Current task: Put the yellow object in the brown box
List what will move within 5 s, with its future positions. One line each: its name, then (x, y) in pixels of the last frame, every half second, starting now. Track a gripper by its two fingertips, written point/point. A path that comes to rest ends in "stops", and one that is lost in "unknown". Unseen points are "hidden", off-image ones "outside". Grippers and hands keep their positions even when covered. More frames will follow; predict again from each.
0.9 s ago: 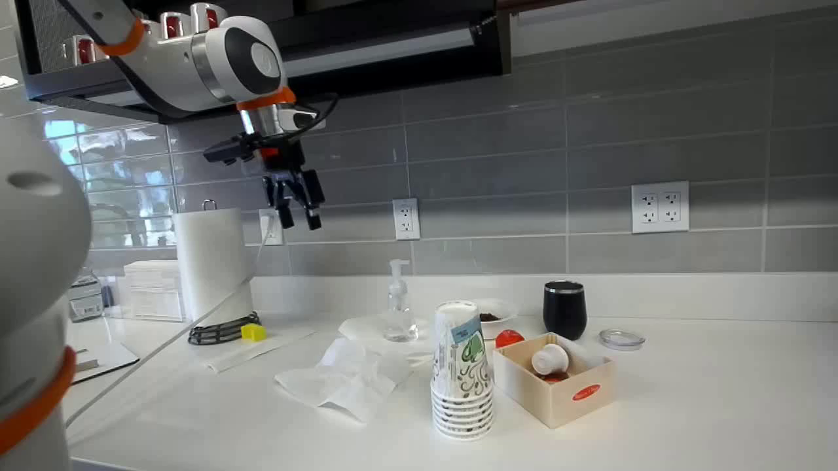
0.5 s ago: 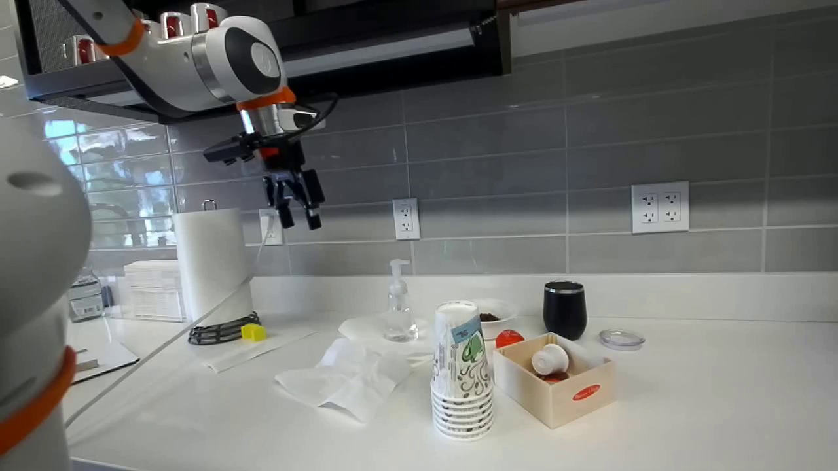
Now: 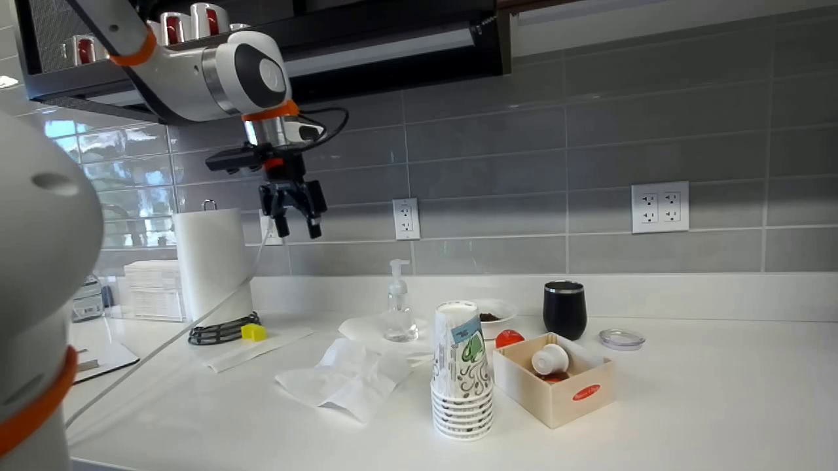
yellow block: (253, 332) (253, 332) (253, 332) (253, 332) (253, 332) (253, 332) (253, 332) (250, 333) (251, 323) (255, 306) (259, 301)
gripper: (317, 238)/(286, 238) (318, 258)/(281, 257) (287, 280)/(247, 281) (271, 302)/(230, 305) (271, 308)/(235, 315) (264, 320)/(230, 329) (264, 327)/(231, 336) (258, 333)/(241, 338) (254, 335)/(248, 337) (261, 311)/(254, 312) (265, 304)/(257, 304)

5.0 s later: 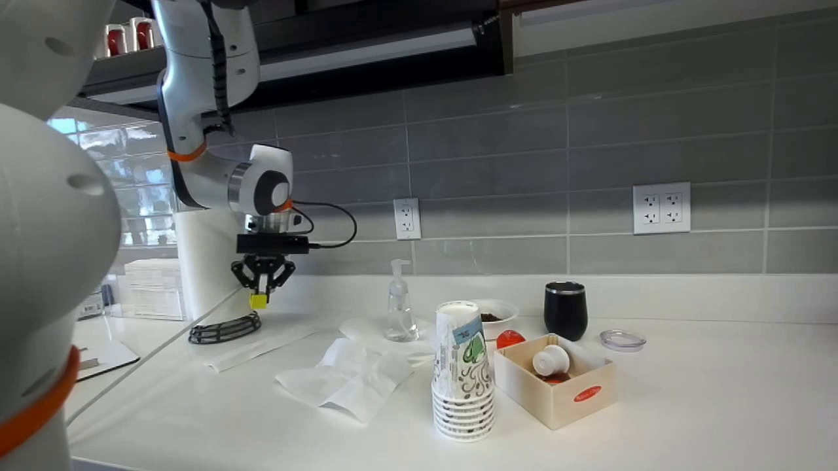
yellow block: (259, 301) (272, 311) (328, 293) (387, 272) (446, 256) (498, 264) (532, 293) (559, 355) (571, 378) stops
gripper: (265, 304)/(257, 304) (281, 316)/(273, 314) (323, 298)/(316, 295) (392, 278)/(386, 275) (454, 263)/(448, 260) (506, 266)/(500, 263) (539, 295)/(533, 291) (564, 332)/(556, 326) (584, 341)/(556, 320) (566, 320)/(532, 298) (505, 276)/(472, 265)

